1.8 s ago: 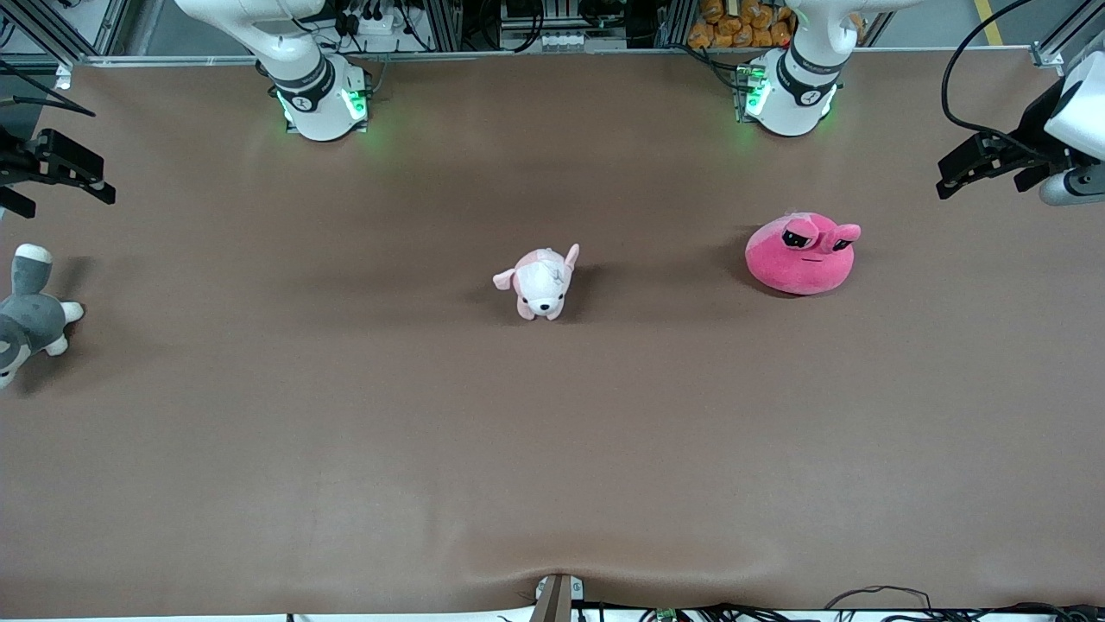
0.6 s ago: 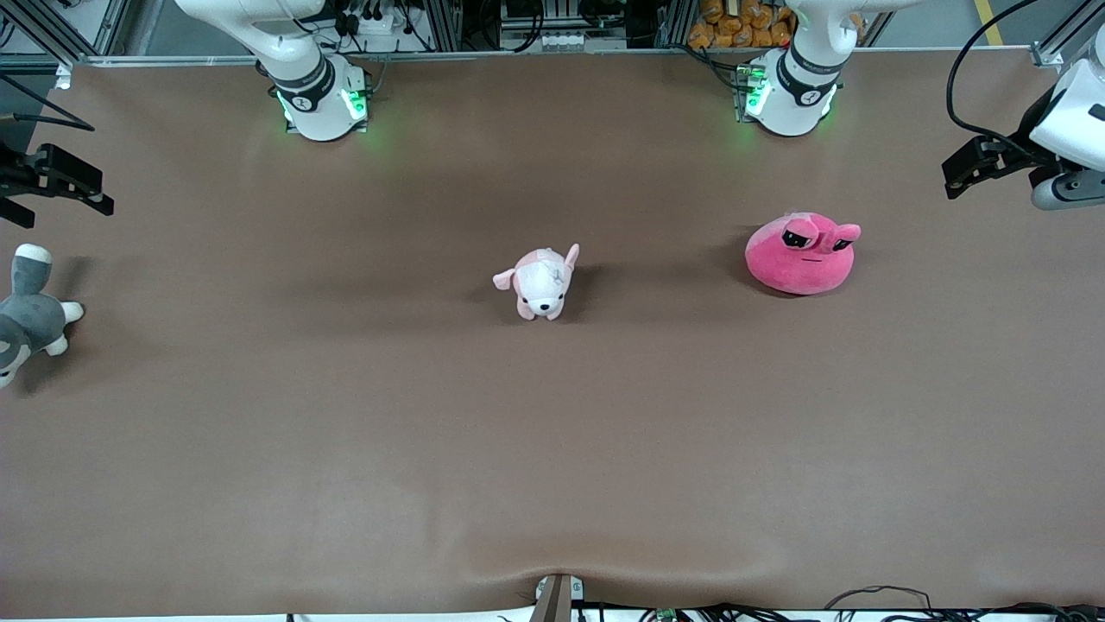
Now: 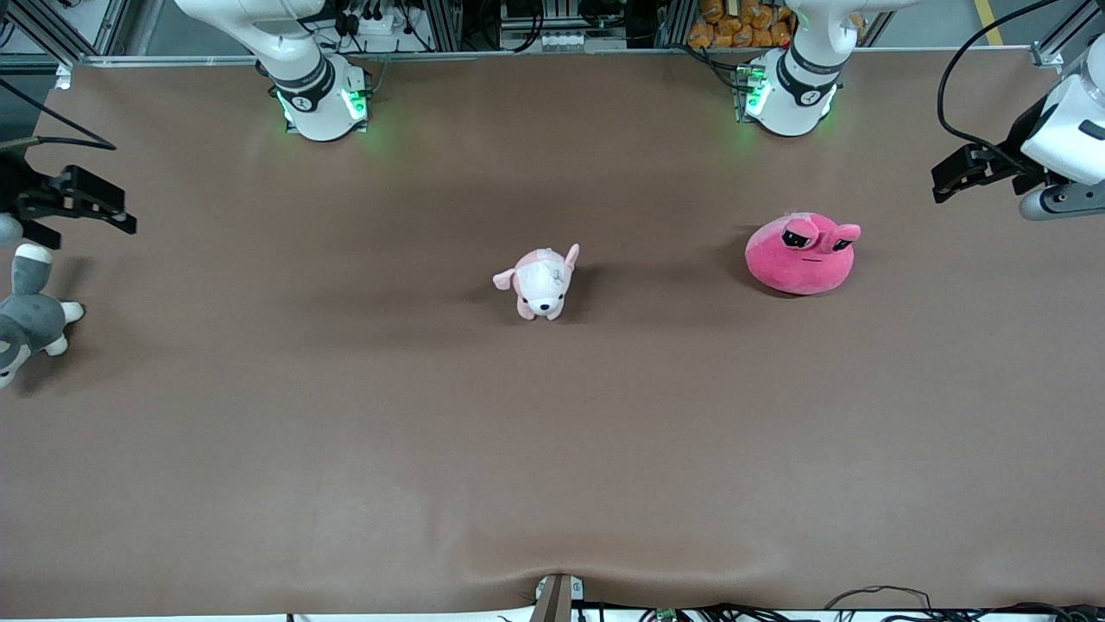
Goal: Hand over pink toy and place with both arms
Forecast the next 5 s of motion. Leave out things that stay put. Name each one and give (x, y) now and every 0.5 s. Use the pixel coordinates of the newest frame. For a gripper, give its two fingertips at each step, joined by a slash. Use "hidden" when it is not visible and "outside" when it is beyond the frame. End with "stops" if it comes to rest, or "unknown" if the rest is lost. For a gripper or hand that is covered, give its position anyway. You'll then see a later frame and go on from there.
robot's left gripper: (937, 204)/(1010, 196) (930, 207)/(1001, 199) (924, 207)/(995, 200) (920, 208)/(990, 200) (910, 210)/(978, 201) (910, 213)/(975, 198) (920, 228)/(974, 201) (940, 250)/(975, 206) (924, 280)/(945, 228) (917, 293)/(935, 240) (892, 290)/(891, 232)
robot's right gripper: (62, 241)/(132, 227) (52, 306)/(120, 288) (159, 320)/(211, 325) (215, 253)/(253, 291) (249, 206)/(287, 254) (313, 183)/(351, 233) (323, 185)/(361, 234) stops

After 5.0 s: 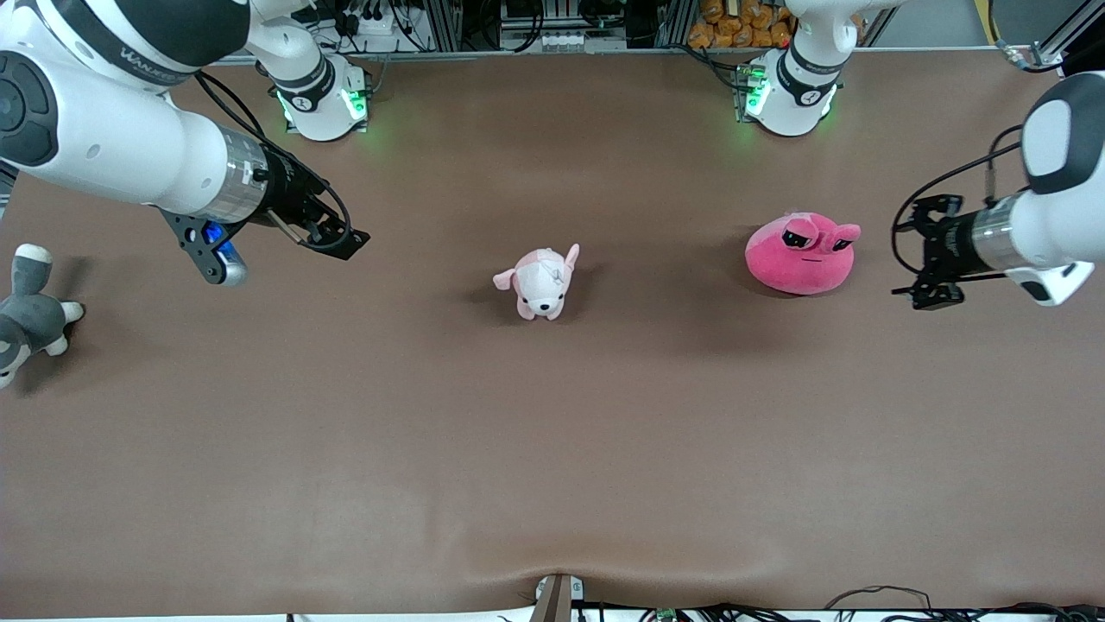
bright pink round plush toy: (801, 254) (801, 254) (801, 254) (801, 254) (801, 254) (801, 254) (803, 250) (807, 238) (809, 227) (807, 220) (757, 219)
robot's left gripper: (893, 290)/(893, 233) (863, 283)/(857, 228) (863, 274)/(852, 222) (854, 271)/(841, 222) (847, 268)/(835, 221) (841, 262)/(831, 223) (835, 251)/(831, 233) (831, 236)/(830, 230) (847, 212)/(847, 205) (870, 200)/(871, 193) (805, 187)/(805, 179)

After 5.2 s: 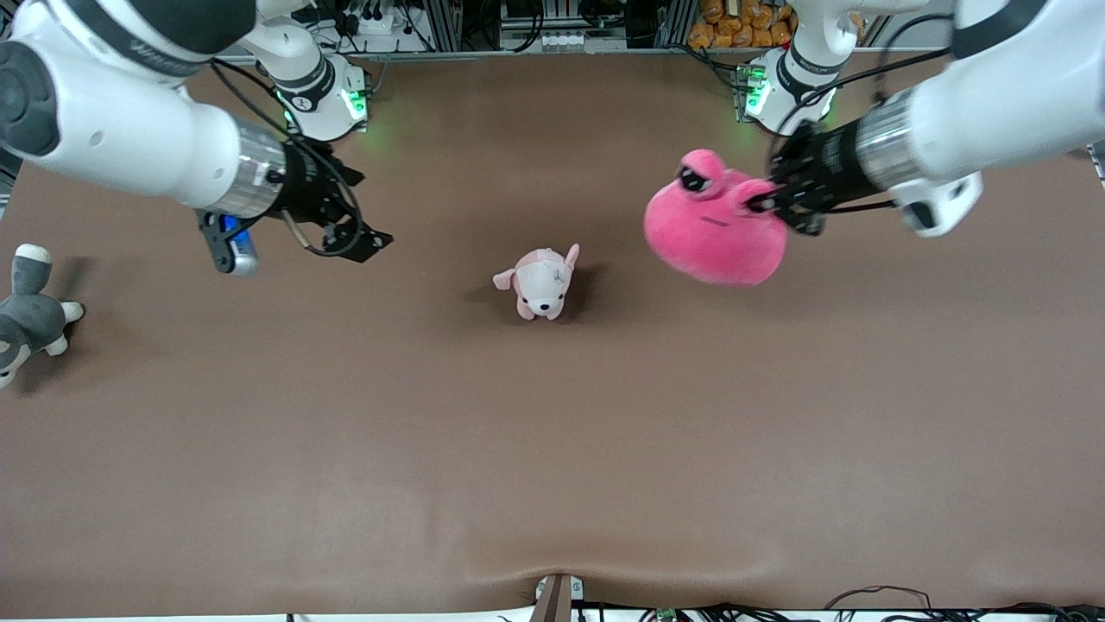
bright pink round plush toy: (715, 221) (633, 247) (591, 253) (585, 256) (573, 259) (509, 292) (345, 296) (223, 299) (154, 308) (187, 328) (219, 349)
robot's left gripper: (756, 198)/(757, 189) (663, 216)/(662, 208) (617, 226)/(615, 218) (605, 223)/(602, 216) (600, 219)/(597, 211) (610, 236)/(597, 197) (731, 269)/(726, 198) (836, 282)/(865, 226) (883, 269)/(938, 232) (897, 226)/(966, 206) (895, 202)/(963, 189)
robot's right gripper: (362, 182)/(388, 240) (472, 180)/(479, 243) (533, 189)/(527, 251) (547, 207)/(541, 257) (537, 241)/(535, 250) (489, 267)/(487, 274) (287, 275)/(285, 282) (64, 268)/(62, 274) (111, 318)/(111, 324) (181, 341)/(181, 348) (121, 315)/(124, 359)

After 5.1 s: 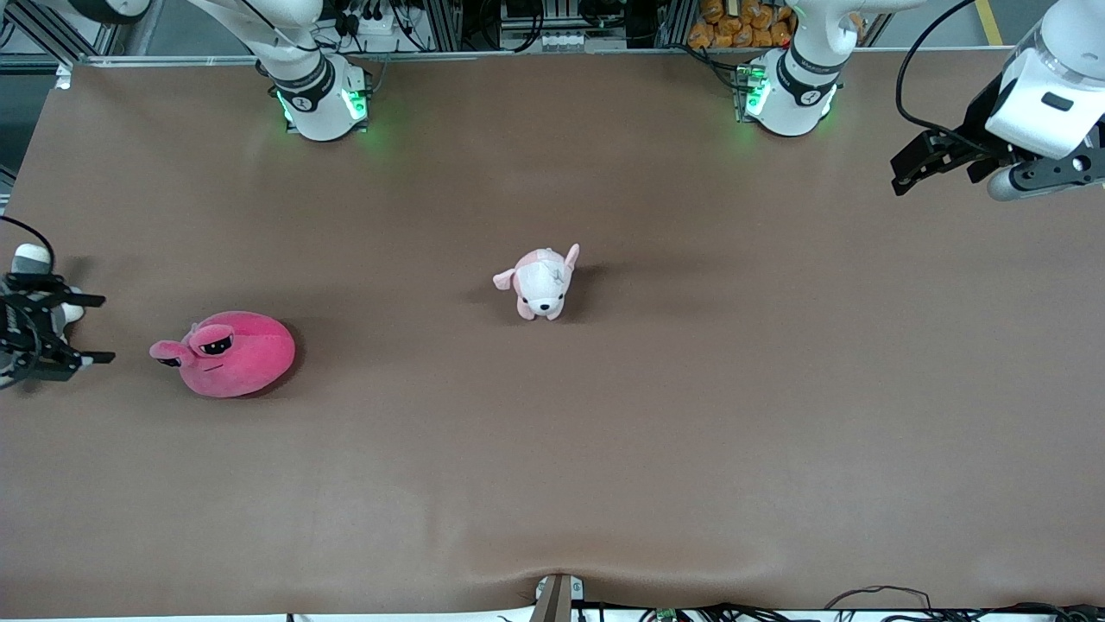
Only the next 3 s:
robot's left gripper: (897, 197)/(966, 184) (907, 191)/(978, 181) (912, 187)/(985, 181) (921, 188)/(994, 181) (931, 176)/(1005, 168) (939, 164)/(1015, 155) (935, 162)/(1011, 154)
robot's right gripper: (102, 303)/(110, 355) (72, 244)/(103, 290) (19, 204)/(89, 216) (34, 184)/(102, 189) (23, 185)/(91, 191) stops

